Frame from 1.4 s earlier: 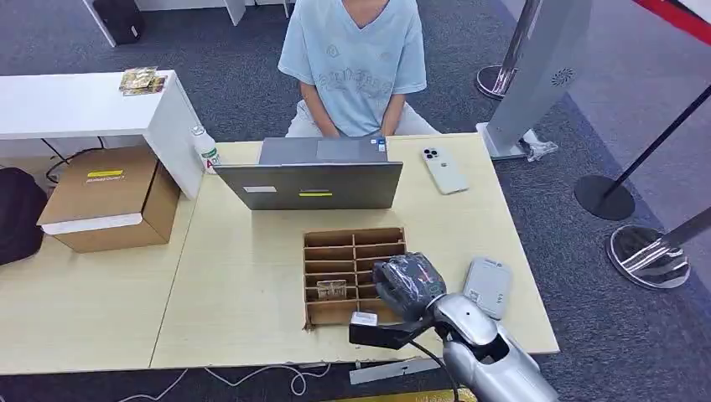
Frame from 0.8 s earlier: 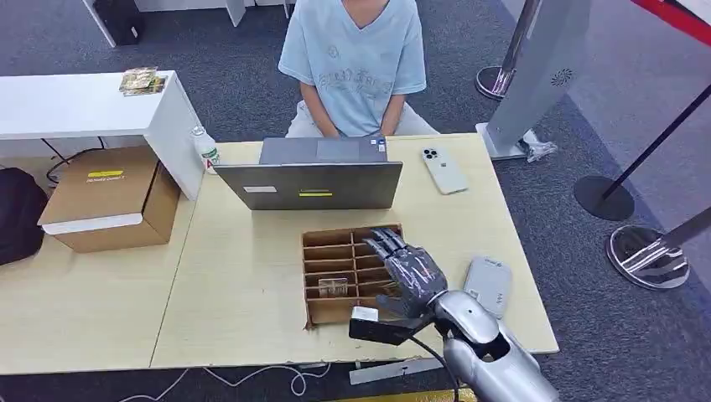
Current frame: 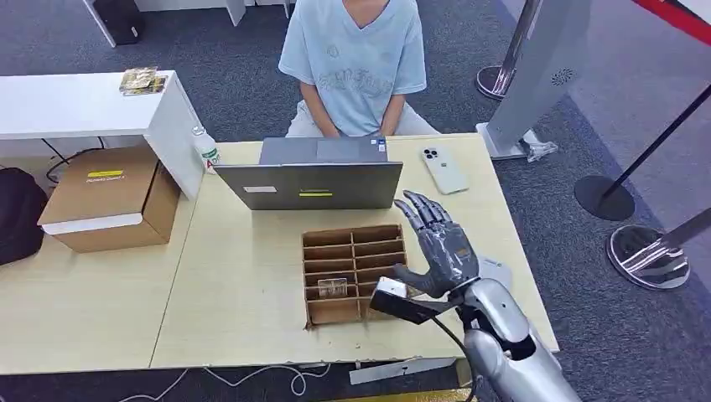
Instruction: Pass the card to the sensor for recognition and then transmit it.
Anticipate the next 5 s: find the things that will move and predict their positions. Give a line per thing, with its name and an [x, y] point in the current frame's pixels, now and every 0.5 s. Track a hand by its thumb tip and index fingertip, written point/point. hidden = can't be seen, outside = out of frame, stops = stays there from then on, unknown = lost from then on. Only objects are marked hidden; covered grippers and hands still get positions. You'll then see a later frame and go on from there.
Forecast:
gold card: [400, 288] [400, 288] [400, 288] [400, 288] [400, 288] [399, 288] [398, 288] [397, 289] [393, 287] [396, 274] [408, 245]
robot hand: [396, 269]/[396, 201] [437, 264]/[437, 235] [455, 297]/[455, 264] [440, 297]/[438, 265] [424, 298]/[420, 266] [419, 296]/[415, 270] [416, 294]/[414, 275] [414, 291]/[412, 280] [413, 287]/[410, 279] [419, 275]/[415, 268] [435, 250]/[431, 244]

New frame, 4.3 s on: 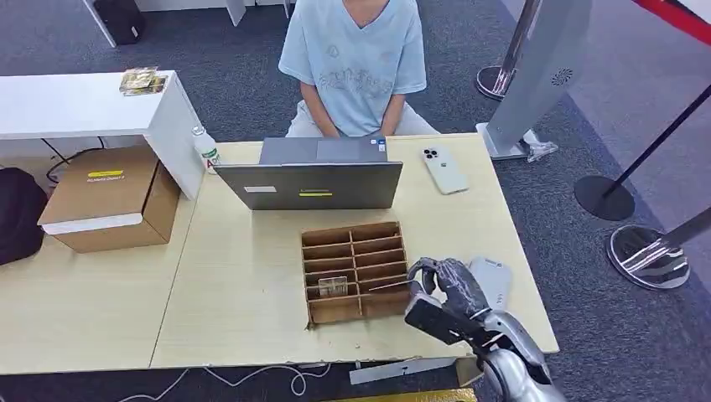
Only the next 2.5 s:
gold card: [391, 285] [403, 256] [414, 212] [390, 128] [368, 73] [361, 73]
robot hand: [412, 284]/[409, 278] [429, 260]/[425, 253] [441, 221]/[434, 214] [410, 137]/[404, 129] [387, 69]/[381, 61] [378, 73]/[374, 64]
human hand on the left: outside outside [350, 135]/[349, 144] [339, 66]/[357, 78] [350, 71]/[358, 87] [356, 72]/[362, 82]

